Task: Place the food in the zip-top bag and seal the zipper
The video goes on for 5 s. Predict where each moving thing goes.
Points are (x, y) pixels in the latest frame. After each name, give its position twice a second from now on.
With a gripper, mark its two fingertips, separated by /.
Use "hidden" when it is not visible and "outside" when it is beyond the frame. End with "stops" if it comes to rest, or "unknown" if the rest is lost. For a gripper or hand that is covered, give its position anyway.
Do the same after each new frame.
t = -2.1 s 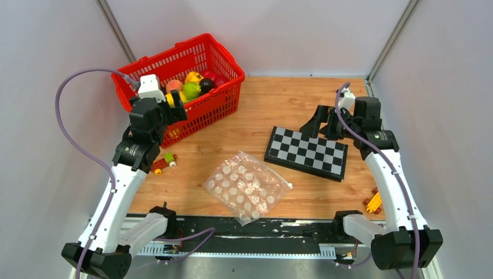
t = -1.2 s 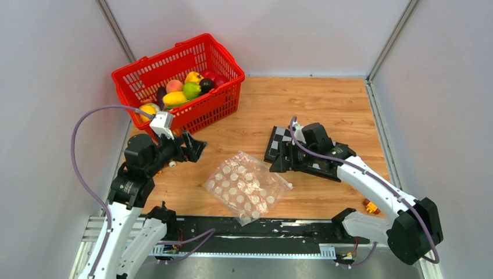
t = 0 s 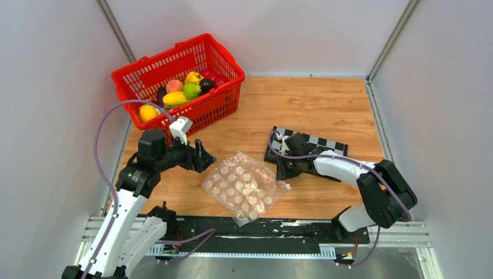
clear polka-dot zip-top bag: (244, 187) (243, 188) (243, 188) (243, 188) (239, 192) (236, 195) (235, 196) (231, 199) (229, 202) (227, 204) (231, 189)
folded checkerboard: (307, 153) (307, 153) (312, 139) (319, 125) stops
robot's left gripper: (200, 152)/(216, 158) (210, 158)/(226, 165) (216, 160)/(231, 168) (216, 166)/(232, 174) (213, 163)/(229, 170) (216, 161)/(232, 168) (215, 167)/(232, 173) (205, 187)/(223, 188) (206, 191)/(223, 190) (209, 189)/(226, 188) (223, 162)/(238, 162)
robot's right gripper: (276, 178)/(280, 177) (277, 180)/(278, 180) (297, 152)/(300, 152) (275, 157)/(286, 157) (255, 171)/(260, 170) (261, 175)/(261, 174) (251, 175)/(257, 173) (250, 177)/(251, 177) (246, 182)/(248, 181) (244, 184)/(244, 184) (248, 168)/(248, 168)

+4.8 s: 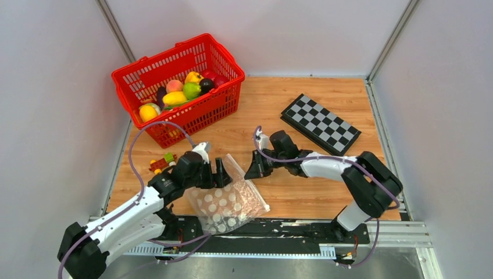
clear polka-dot zip-top bag: (226, 197) (236, 178) (241, 173) (243, 174) (241, 173) (239, 169) (241, 166) (265, 153) (284, 148) (283, 142) (277, 152)
robot's left gripper: (215, 180)/(231, 179) (229, 154)/(245, 152) (241, 151)/(255, 151) (244, 151)/(254, 151) (249, 152)/(249, 152) (248, 148)/(249, 148) (249, 146)/(250, 146) (243, 142)/(256, 145) (256, 144)/(270, 151) (260, 151)/(271, 157) (254, 146)/(263, 150)
robot's right gripper: (244, 176)/(245, 176) (256, 165)/(256, 164) (256, 161)/(257, 160) (253, 163)/(253, 162) (250, 166)/(251, 164) (267, 151)/(277, 147) (257, 165)/(259, 164) (268, 153)/(269, 153) (277, 141)/(278, 142) (276, 141)/(277, 142) (274, 149)/(275, 149)

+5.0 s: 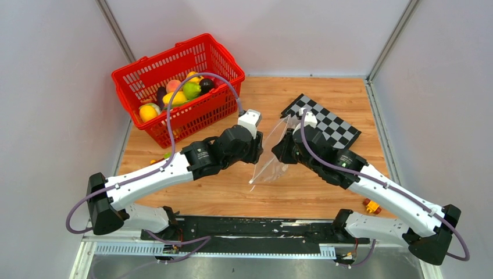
clear polka-dot zip-top bag: (277, 152) (276, 153) (276, 155) (277, 151) (278, 149) (278, 149) (279, 149) (286, 147) (304, 145) (303, 148) (297, 150)
red basket of toy produce: (180, 89) (180, 89) (180, 89) (180, 89) (180, 89) (180, 89) (180, 89) (190, 98) (219, 118) stops
green apple: (192, 90) (192, 90) (192, 90) (192, 90) (192, 90) hidden hidden hidden hidden (235, 120) (235, 120)
peach: (175, 87) (175, 87) (175, 87) (175, 87) (175, 87) hidden hidden hidden hidden (211, 118) (211, 118)
robot's left gripper: (254, 146)/(263, 150) (260, 150)/(263, 152) (250, 146)/(250, 146) (253, 149)/(263, 153) (244, 134)/(265, 145) (199, 92)/(221, 98) (196, 101)/(213, 105) (220, 111)/(234, 120) (255, 136)/(265, 149) (227, 103)/(246, 114) (226, 110)/(240, 120)
robot's right gripper: (274, 149)/(275, 149) (275, 151)/(276, 151) (302, 155)/(303, 155) (292, 150)/(294, 149) (290, 147)/(291, 147) (287, 147)/(288, 147) (288, 149)/(289, 149) (294, 148)/(295, 148) (311, 147)/(312, 147) (312, 149)/(313, 149) (302, 152)/(303, 152)

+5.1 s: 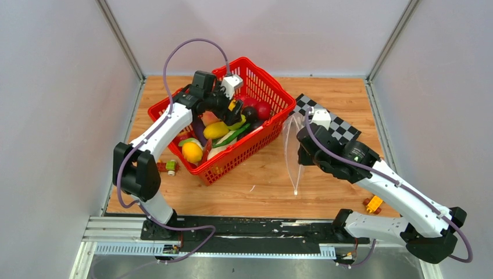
clear polka-dot zip-top bag: (295, 151) (293, 152) (293, 152) (292, 151) (292, 150) (291, 149) (294, 148) (298, 154) (302, 153) (302, 154) (298, 161)
green apple: (235, 120) (235, 120) (233, 117) (247, 128) (267, 144) (286, 159) (286, 165) (281, 159) (281, 154) (281, 153) (279, 157)
robot's left gripper: (228, 107)/(241, 120) (234, 112)/(241, 128) (232, 114)/(238, 125) (239, 99)/(248, 113) (273, 131)/(276, 146) (286, 150)/(288, 164) (288, 158)/(291, 172) (280, 150)/(287, 163) (281, 145)/(289, 157) (277, 140)/(287, 151) (276, 140)/(286, 152)
robot's right gripper: (301, 151)/(302, 151) (299, 154)/(300, 154) (297, 154)/(298, 154) (293, 152)/(294, 152) (287, 149)/(288, 149) (292, 149)/(293, 149) (294, 149)/(295, 149) (293, 150)/(294, 151) (292, 149)/(292, 149) (288, 149)/(289, 149) (285, 152)/(285, 152)

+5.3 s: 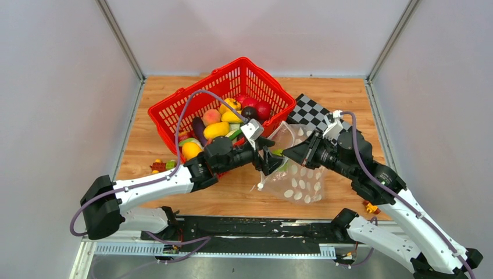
clear polka-dot zip-top bag: (295, 164) (289, 157) (290, 154) (287, 155) (292, 159) (299, 162) (306, 165) (300, 166) stops
green apple: (278, 160) (286, 176) (284, 172) (281, 173) (287, 184) (299, 190) (315, 188) (308, 187) stops
robot's left gripper: (276, 144)/(288, 159) (272, 140)/(285, 158) (262, 144)/(276, 161) (275, 158)/(276, 160) (283, 159)/(283, 159) (284, 164)/(284, 164) (277, 163)/(285, 170) (268, 152)/(284, 165) (228, 112)/(248, 120) (201, 115)/(222, 115) (200, 116)/(219, 114)
robot's right gripper: (285, 151)/(285, 151) (288, 151)/(289, 151) (291, 150)/(291, 151) (289, 153)/(290, 153) (311, 156)/(312, 156) (306, 153)/(307, 153) (306, 154)/(307, 154) (299, 157)/(300, 157) stops

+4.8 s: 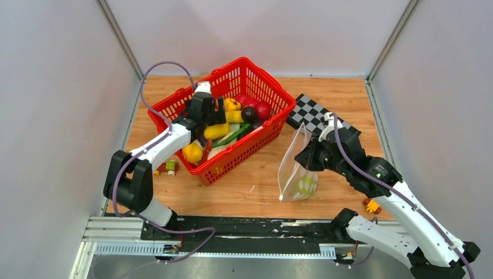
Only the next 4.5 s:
green apple: (305, 186) (305, 186) (305, 186) (305, 184) (305, 184) (306, 183) (307, 181) (299, 191) (297, 194) (295, 195)
peach: hidden hidden hidden (223, 111) (263, 145) (275, 155) (282, 161) (285, 154) (287, 152) (284, 172)
robot's left gripper: (201, 116)/(221, 114) (205, 117)/(220, 115) (202, 105)/(218, 102) (216, 105)/(229, 105) (265, 137)/(270, 149) (291, 159)/(292, 171) (288, 159)/(294, 172) (282, 150)/(292, 161) (287, 147)/(297, 158) (286, 147)/(299, 161)

